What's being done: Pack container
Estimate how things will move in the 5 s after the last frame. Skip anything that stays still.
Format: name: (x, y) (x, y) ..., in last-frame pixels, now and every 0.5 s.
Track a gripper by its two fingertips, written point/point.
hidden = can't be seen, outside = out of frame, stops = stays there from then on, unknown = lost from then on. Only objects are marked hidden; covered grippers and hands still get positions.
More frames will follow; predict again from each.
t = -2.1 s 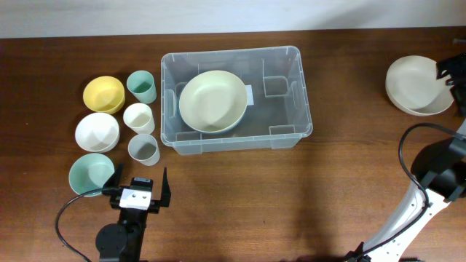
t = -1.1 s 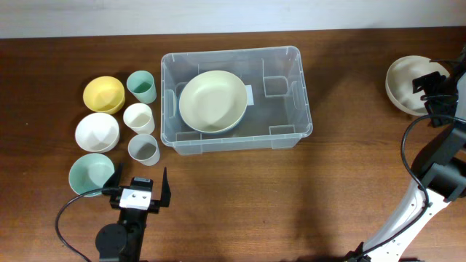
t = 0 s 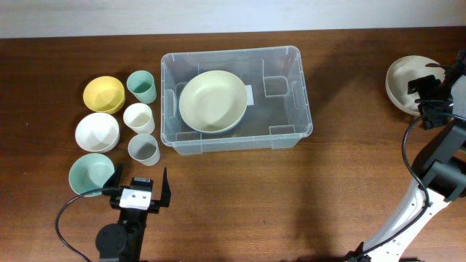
large cream bowl: (419, 86) (419, 86) (416, 86) (406, 85) (397, 77) (389, 50) (376, 25) (301, 22) (227, 55) (196, 85) (204, 90)
robot's right gripper: (411, 94)/(421, 124) (408, 104)/(416, 126) (409, 109)/(414, 121) (412, 115)/(412, 115) (406, 110)/(406, 110) (410, 83)/(410, 83) (392, 50)/(392, 50) (319, 45)/(319, 45) (259, 69)/(259, 69) (233, 88)/(233, 88) (238, 91)/(239, 91)

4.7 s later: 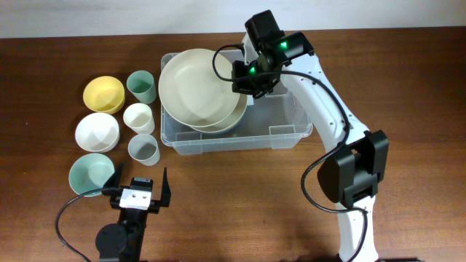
large cream bowl: (199, 88) (206, 90) (209, 91) (211, 96) stops
robot's right gripper: (235, 89)/(235, 90) (239, 90)/(240, 90) (240, 89)/(242, 89) (240, 93)/(242, 93) (235, 92)/(247, 94) (243, 92)/(243, 92) (243, 91)/(243, 91) (242, 86)/(242, 86) (243, 88)/(243, 88) stops

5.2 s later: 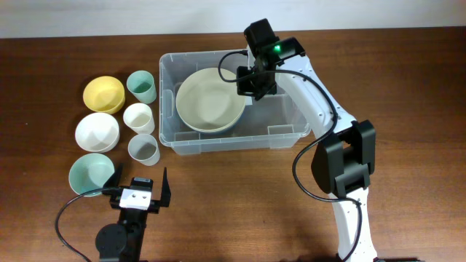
robot's right gripper: (244, 93)/(244, 93) (245, 94)/(245, 94) (278, 58)/(300, 61) (384, 56)/(419, 77) (405, 96)/(439, 117) (392, 112)/(424, 132) (381, 129)/(411, 149) (377, 130)/(405, 149) (378, 125)/(406, 144) stops

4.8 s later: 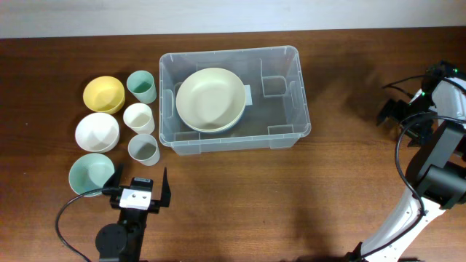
robot's left gripper: (122, 163)/(163, 169) (131, 158)/(172, 168) (116, 143)/(163, 156) (102, 94)/(148, 108) (52, 113)/(98, 105) (63, 122)/(104, 113) (54, 144)/(90, 128) (58, 146)/(93, 131) (62, 146)/(95, 132) (71, 150)/(101, 137) (78, 151)/(101, 141)

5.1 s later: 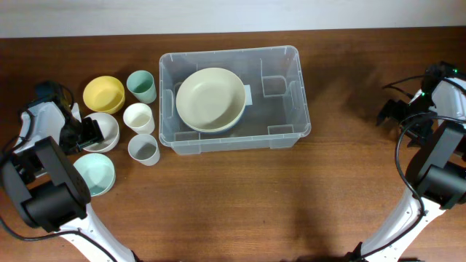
small white bowl: (97, 132) (97, 132) (98, 132) (99, 131) (99, 130) (98, 130) (92, 126) (90, 108) (101, 74) (180, 54) (257, 53)
robot's left gripper: (78, 151)/(101, 142) (78, 146)/(95, 139) (81, 144)/(91, 140) (82, 138)/(83, 138) (83, 139)/(83, 139) (81, 141)/(81, 141) (72, 133)/(72, 133) (54, 117)/(54, 117) (67, 80)/(67, 80) (160, 52)/(160, 52) (242, 46)/(242, 46)

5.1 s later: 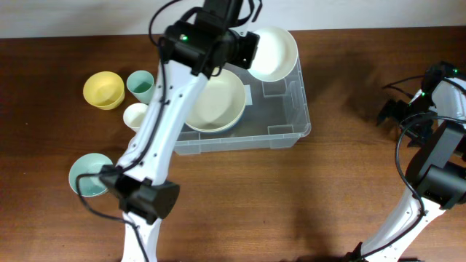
small white bowl: (271, 54) (275, 67) (271, 82) (267, 91) (269, 94) (268, 100) (267, 106) stops
robot's left gripper: (247, 47)/(247, 47) (254, 60)/(254, 60) (253, 74)/(253, 74) (250, 83)/(250, 83) (252, 86)/(252, 86) (252, 90)/(253, 90) (238, 79)/(267, 92) (215, 32)/(249, 45) (127, 55)/(166, 57) (70, 82)/(106, 67) (80, 99)/(112, 83)

